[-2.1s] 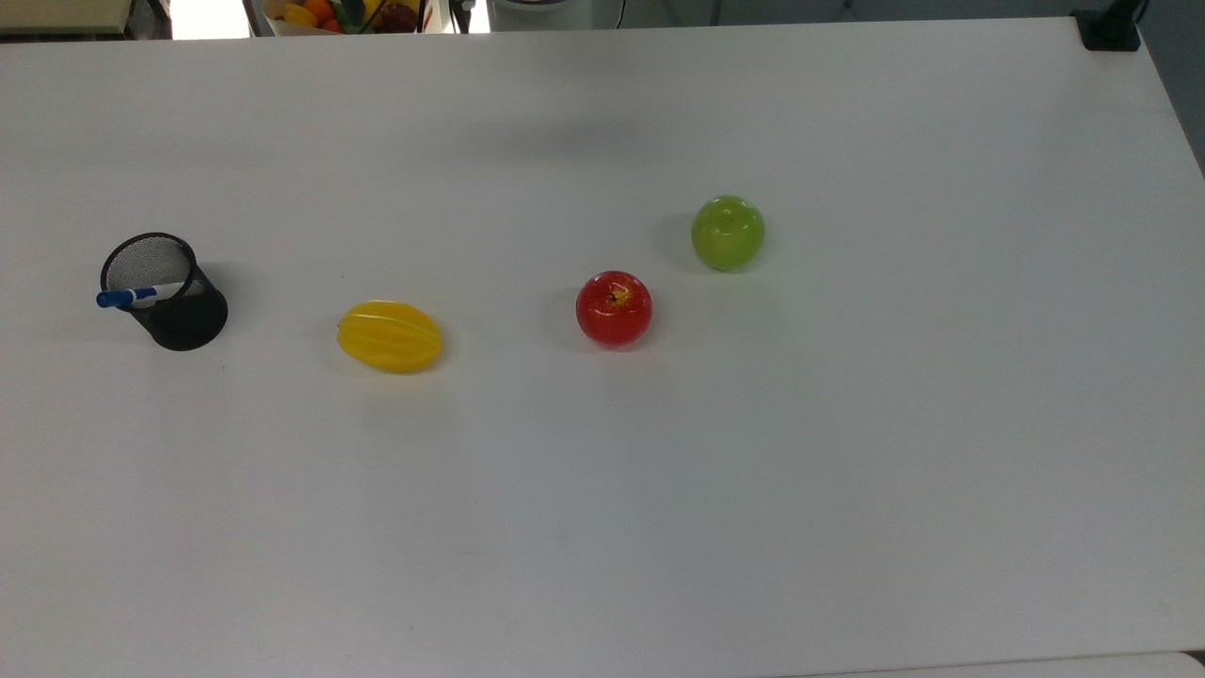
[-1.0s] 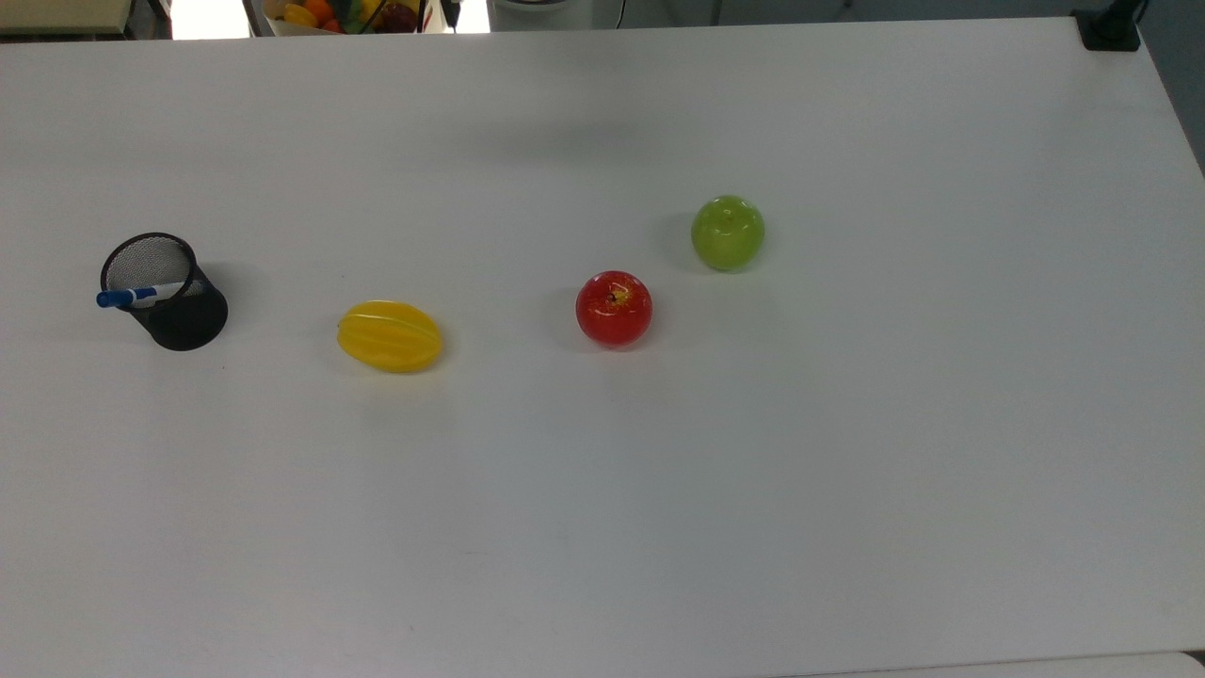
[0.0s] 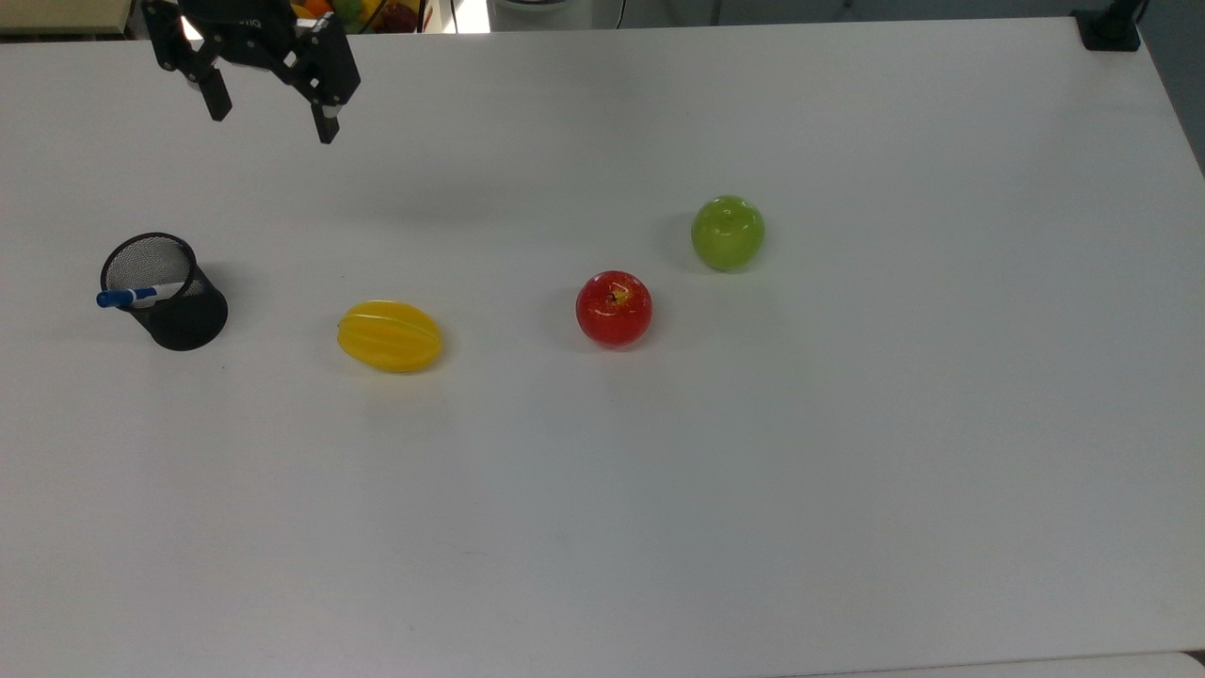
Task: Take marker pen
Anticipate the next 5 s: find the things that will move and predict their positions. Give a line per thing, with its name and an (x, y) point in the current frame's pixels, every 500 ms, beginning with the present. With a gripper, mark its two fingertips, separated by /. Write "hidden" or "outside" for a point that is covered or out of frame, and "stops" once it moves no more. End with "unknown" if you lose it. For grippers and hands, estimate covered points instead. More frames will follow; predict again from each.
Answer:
gripper: (225, 118)/(324, 138) (168, 140)/(264, 167) (122, 171)/(215, 204) (94, 189)/(184, 225) (75, 216)/(163, 254) (66, 242)/(143, 281) (49, 259)/(116, 296) (58, 268)/(115, 302) (76, 283)/(117, 307) (84, 290)/(110, 305) (89, 293)/(105, 303)

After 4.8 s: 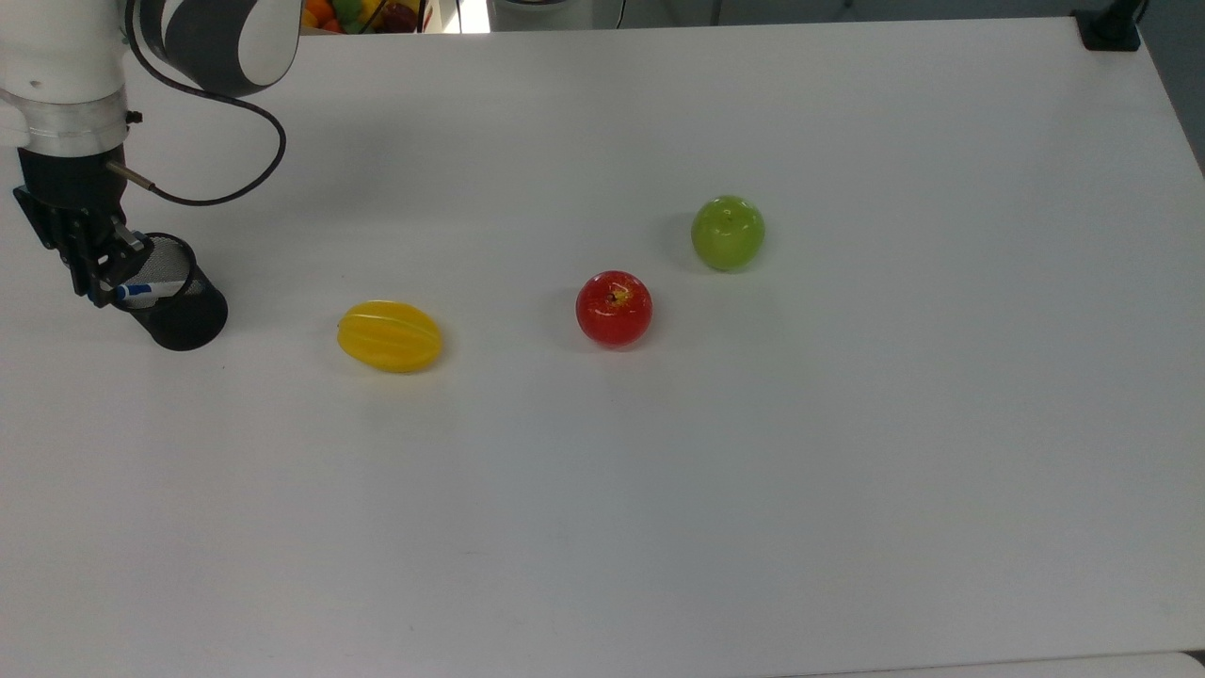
blue and white marker pen: (141, 290) (139, 290) (137, 290) (108, 278) (54, 242) (72, 188) (200, 112) (331, 86) (422, 100) (446, 117) (487, 148)
gripper: (87, 292)/(107, 304) (89, 294)/(102, 302) (85, 295)/(97, 303) (40, 281)/(52, 289) outside outside (132, 105)/(147, 110) (286, 100)/(302, 102) (391, 124)/(407, 125) (437, 154)/(453, 155) (484, 196)/(500, 196)

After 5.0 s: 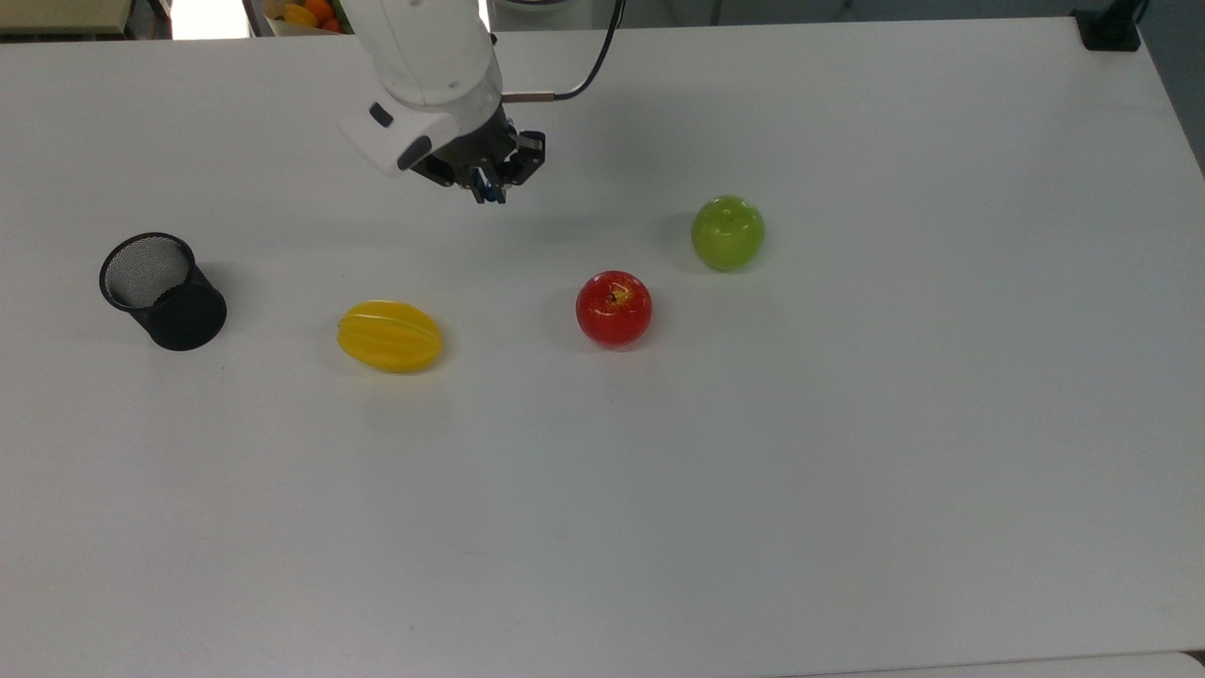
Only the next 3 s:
blue and white marker pen: (488, 149) (507, 188) (526, 218) (535, 224) stops
gripper: (485, 197)/(500, 197) (506, 236)/(521, 236) (512, 252)/(534, 252) (505, 253)/(542, 253) (471, 234)/(544, 237) (384, 127)/(478, 137) (355, 44)/(452, 56)

